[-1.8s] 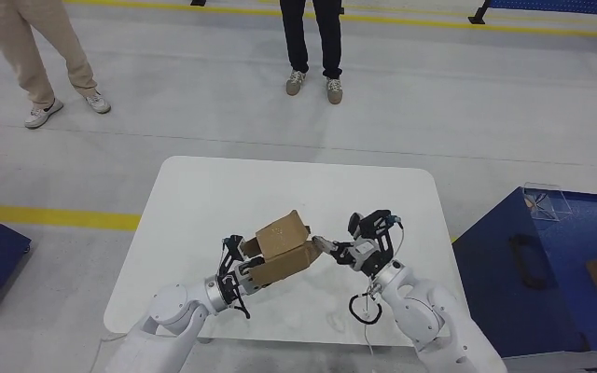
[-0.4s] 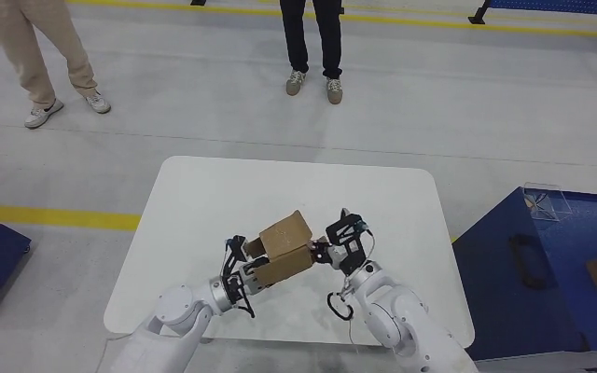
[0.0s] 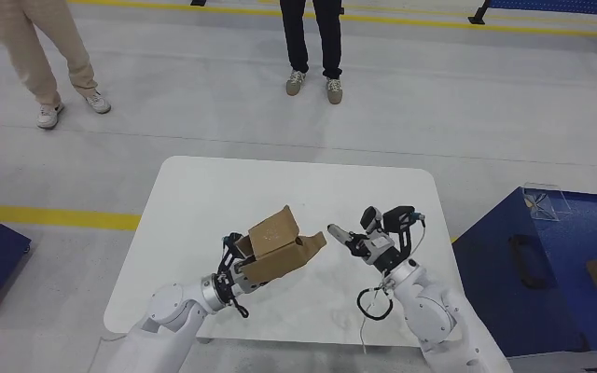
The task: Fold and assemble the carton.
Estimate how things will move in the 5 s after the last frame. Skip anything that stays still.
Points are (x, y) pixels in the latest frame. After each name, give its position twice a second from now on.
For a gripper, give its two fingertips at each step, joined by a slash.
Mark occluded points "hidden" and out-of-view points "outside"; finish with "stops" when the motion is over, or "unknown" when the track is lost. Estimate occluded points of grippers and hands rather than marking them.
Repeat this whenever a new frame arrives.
brown cardboard carton: (276, 249) (280, 250) (280, 254) (283, 256) (282, 256) (282, 257) (282, 257) (283, 253) (292, 256) (319, 268) (302, 269)
robot's left gripper: (290, 254)/(290, 253) (294, 256)/(293, 256) (296, 260)/(296, 260) (299, 262)/(299, 262) (297, 262)/(297, 261) (297, 263)/(297, 263) (299, 264)/(299, 263) (301, 258)/(300, 258) (300, 258)/(300, 258) (337, 295)/(337, 295) (307, 288)/(307, 288)
robot's right gripper: (327, 228)/(365, 212) (310, 259)/(339, 242) (312, 248)/(340, 233) (305, 246)/(336, 228) (301, 248)/(333, 230) (311, 237)/(341, 226) (302, 249)/(332, 237) (375, 201)/(395, 196) (398, 196)/(417, 191) stops

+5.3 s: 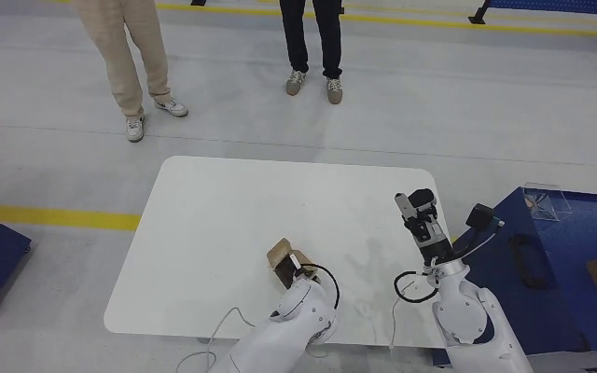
brown cardboard carton: (294, 266) (299, 261) (299, 262) (299, 263) (299, 263) (299, 263) (299, 262) (297, 258) (293, 253) (286, 247) (286, 247)
robot's left gripper: (308, 281)/(305, 278) (319, 272)/(279, 234) (308, 278)/(280, 233) (247, 269)/(276, 232) (246, 289)/(286, 257) (256, 290)/(296, 260) (259, 286)/(295, 249) (278, 277)/(294, 235) stops
robot's right gripper: (398, 196)/(417, 191) (398, 196)/(417, 191) (398, 196)/(417, 191) (335, 219)/(377, 207) (308, 245)/(347, 226) (302, 252)/(341, 232) (307, 243)/(344, 224) (313, 277)/(347, 247) (311, 249)/(349, 225) (303, 230)/(341, 211) (302, 228)/(341, 211)

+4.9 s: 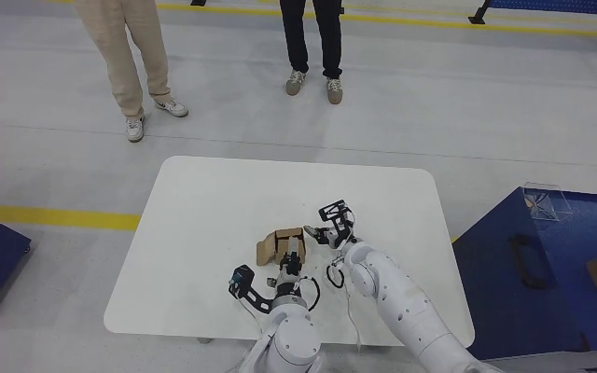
brown cardboard carton: (286, 247) (286, 247) (286, 247) (286, 247) (286, 245) (286, 244) (291, 243) (301, 246) (306, 248) stops
robot's left gripper: (278, 277)/(294, 235) (284, 259)/(265, 228) (267, 256)/(252, 231) (268, 266)/(251, 243) (260, 256)/(239, 239) (253, 239)/(232, 230) (267, 232)/(255, 218) (282, 242)/(268, 223) (279, 234)/(265, 226) (269, 239)/(279, 215) (277, 254)/(289, 233)
robot's right gripper: (303, 228)/(341, 211) (297, 215)/(339, 202) (288, 224)/(330, 206) (281, 232)/(322, 210) (279, 237)/(319, 214) (278, 237)/(318, 213) (301, 219)/(343, 202) (313, 216)/(354, 203) (316, 208)/(357, 197) (323, 220)/(365, 208) (316, 230)/(358, 216)

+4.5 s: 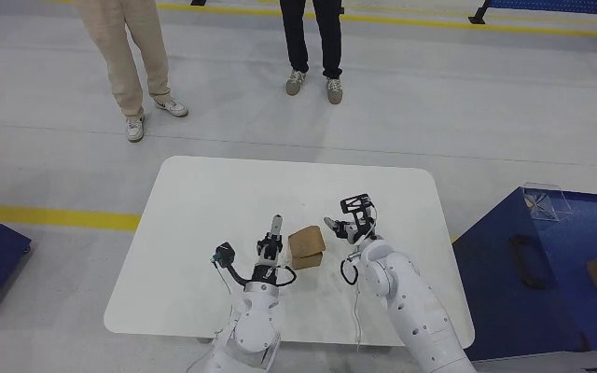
robot's left gripper: (269, 239)/(279, 215) (277, 254)/(289, 233) (291, 254)/(297, 241) (293, 255)/(299, 243) (295, 256)/(301, 244) (295, 257)/(302, 245) (297, 257)/(304, 245) (298, 260)/(305, 247) (299, 260)/(307, 248) (288, 254)/(302, 238) (283, 244)/(309, 236)
robot's right gripper: (323, 220)/(365, 208) (316, 230)/(358, 216) (314, 226)/(357, 212) (318, 226)/(359, 212) (316, 232)/(357, 217) (319, 229)/(360, 215) (320, 229)/(361, 215) (320, 231)/(360, 217) (315, 233)/(355, 216) (317, 230)/(357, 215) (320, 224)/(360, 211)

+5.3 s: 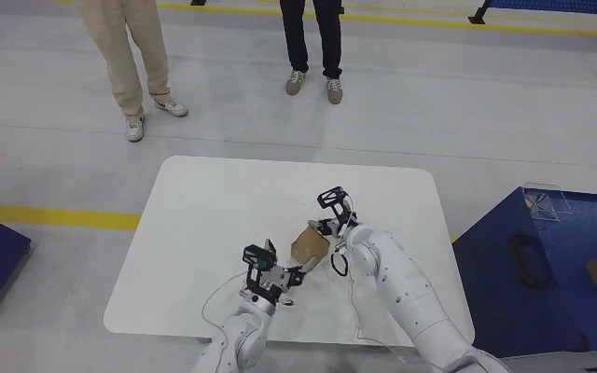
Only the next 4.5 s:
brown cardboard carton: (310, 248) (307, 250) (305, 253) (306, 253) (312, 255) (312, 257) (309, 258) stops
robot's left gripper: (273, 240)/(318, 258) (273, 252)/(319, 275) (280, 252)/(325, 270) (292, 253)/(317, 262) (307, 256)/(323, 254) (288, 273)/(309, 256) (282, 242)/(325, 257) (313, 253)/(313, 253) (311, 252)/(312, 252) (309, 248)/(309, 248)
robot's right gripper: (307, 224)/(345, 206) (298, 217)/(337, 200) (306, 211)/(347, 197) (312, 213)/(353, 201) (337, 194)/(380, 191) (329, 202)/(371, 196) (326, 205)/(367, 197) stops

